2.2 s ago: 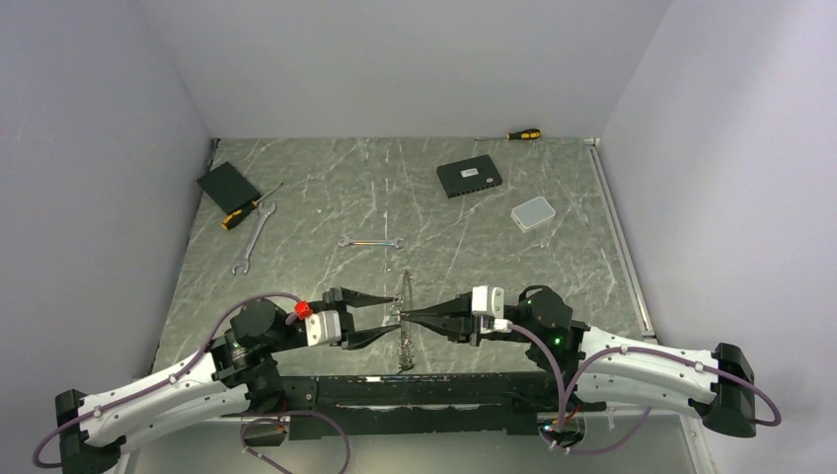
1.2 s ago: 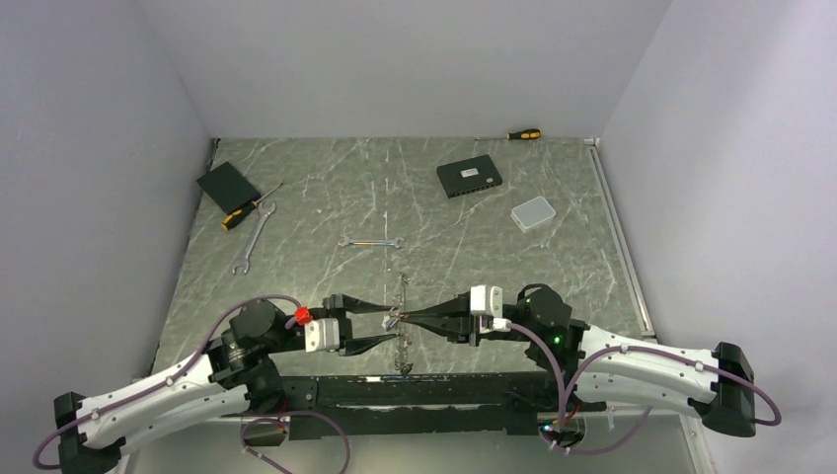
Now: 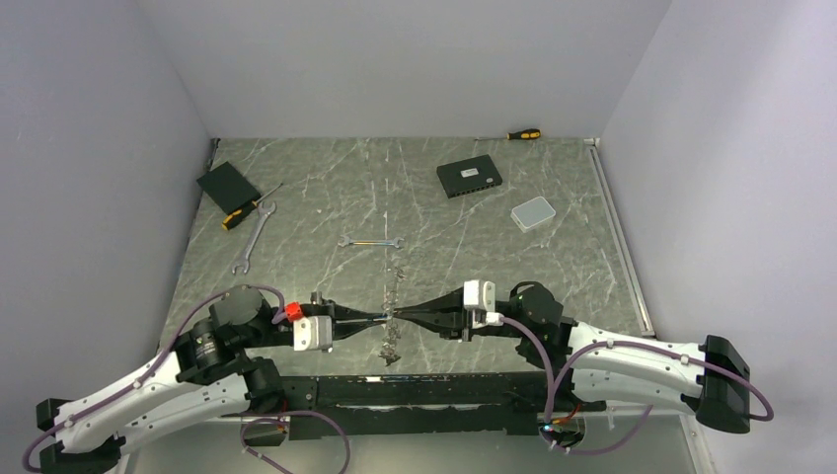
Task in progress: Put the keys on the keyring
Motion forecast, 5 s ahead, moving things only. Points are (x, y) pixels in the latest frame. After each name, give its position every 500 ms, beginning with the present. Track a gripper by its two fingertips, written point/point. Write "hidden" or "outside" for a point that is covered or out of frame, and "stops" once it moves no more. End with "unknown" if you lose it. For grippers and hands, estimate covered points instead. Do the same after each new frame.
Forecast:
key with green tag: hidden hidden hidden hidden hidden hidden hidden hidden (413, 350) hidden (383, 339)
key with black tag: (388, 356) (394, 363) (394, 363) (390, 356) (389, 350) (385, 353) (387, 358) (393, 362) (413, 355) (414, 347) (397, 349)
robot's left gripper: (387, 319)/(387, 319) (390, 319)/(390, 319) (395, 316)/(395, 316) (387, 311)/(387, 311) (375, 302)/(375, 302) (377, 307)/(377, 307) (388, 311)/(388, 311) (380, 311)/(380, 311) (378, 311)/(379, 314) (378, 313)/(378, 326) (374, 315)/(375, 326)
robot's right gripper: (394, 311)/(394, 310) (397, 313)/(397, 312) (396, 313)/(397, 313) (392, 310)/(392, 310) (391, 301)/(392, 300) (387, 297)/(387, 296) (381, 298)/(381, 298) (387, 298)/(387, 298) stops

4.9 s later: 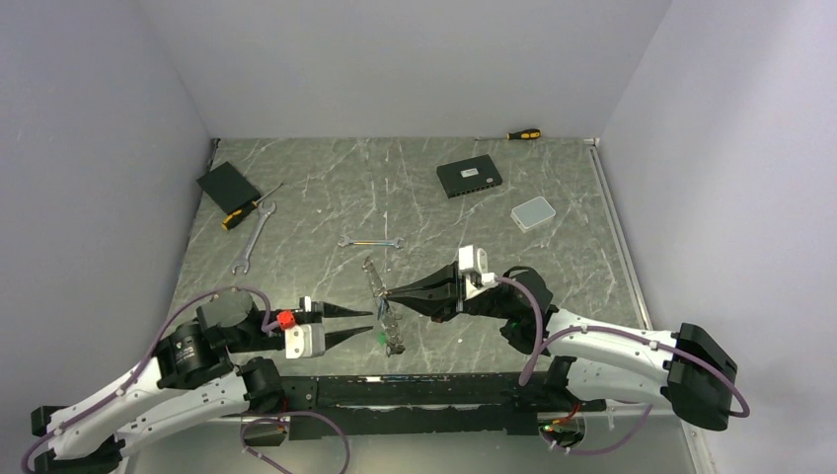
large metal keyring disc: (383, 304) (385, 305) (387, 307) (383, 310) (377, 315) (376, 312) (371, 311) (379, 322) (381, 318) (379, 301) (388, 305)
key with blue tag: (382, 310) (380, 302) (375, 290) (370, 289) (376, 317) (375, 311) (372, 313) (375, 321) (377, 320) (377, 308) (380, 305)
key with green tag: (383, 339) hidden hidden hidden hidden hidden hidden hidden (372, 340) (362, 314) hidden
key with black tag: (396, 348) (400, 351) (403, 351) (399, 353) (391, 361) (370, 360) (366, 358) (381, 369) (394, 358) (394, 338) (393, 352)
robot's left gripper: (373, 315)/(374, 326) (383, 311)/(385, 323) (381, 304)/(383, 315) (376, 299)/(379, 312) (376, 298)/(379, 310) (382, 299)/(383, 303) (382, 301)/(382, 301) (386, 314)/(386, 314) (375, 301)/(378, 321) (374, 306)/(376, 324) (388, 301)/(391, 317)
robot's right gripper: (387, 293)/(387, 293) (386, 294)/(386, 294) (386, 298)/(386, 297) (383, 301)/(383, 301) (382, 305)/(382, 304) (381, 301)/(381, 301) (379, 305)/(379, 303) (380, 318)/(380, 317) (382, 310)/(382, 309) (382, 295)/(382, 295) (382, 295)/(382, 294)

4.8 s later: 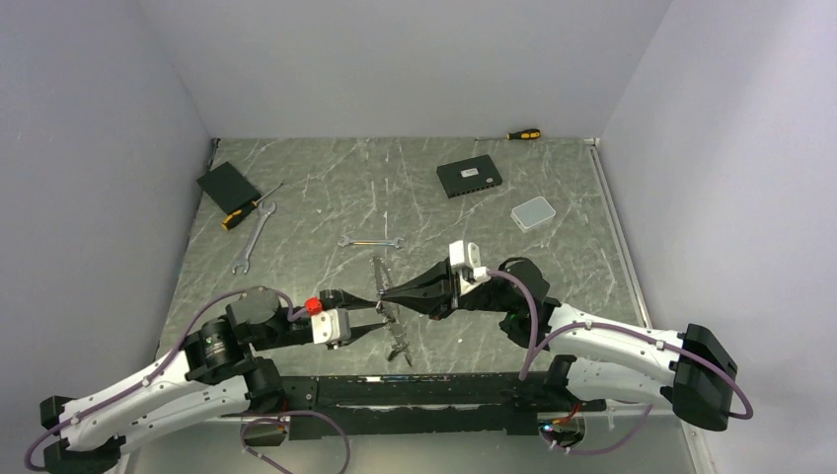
large metal keyring disc: (388, 305) (388, 304) (387, 309) (376, 311) (385, 288) (427, 276) (448, 272) (420, 284) (412, 284) stops
key with green tag: hidden hidden hidden (382, 331) hidden (408, 299) (464, 264) (456, 271) stops
key with black tag: (395, 352) (389, 352) (390, 361) (360, 342) (371, 327) (419, 303) (469, 277) (463, 283) stops
robot's left gripper: (385, 305)/(387, 323) (386, 296)/(389, 307) (384, 302)/(384, 302) (371, 293)/(371, 293) (369, 271)/(369, 271) (430, 236)/(430, 236) (420, 265)/(420, 265) (379, 288)/(379, 288) (358, 283)/(370, 312) (334, 245)/(363, 278) (301, 237)/(341, 256)
robot's right gripper: (382, 295)/(382, 294) (382, 295)/(382, 294) (383, 296)/(383, 295) (394, 315)/(396, 290) (398, 298)/(407, 278) (471, 248)/(494, 245) (505, 246)/(527, 252) (492, 249)/(515, 253) (489, 249)/(515, 254) (478, 247)/(509, 249) (416, 248)/(453, 237)

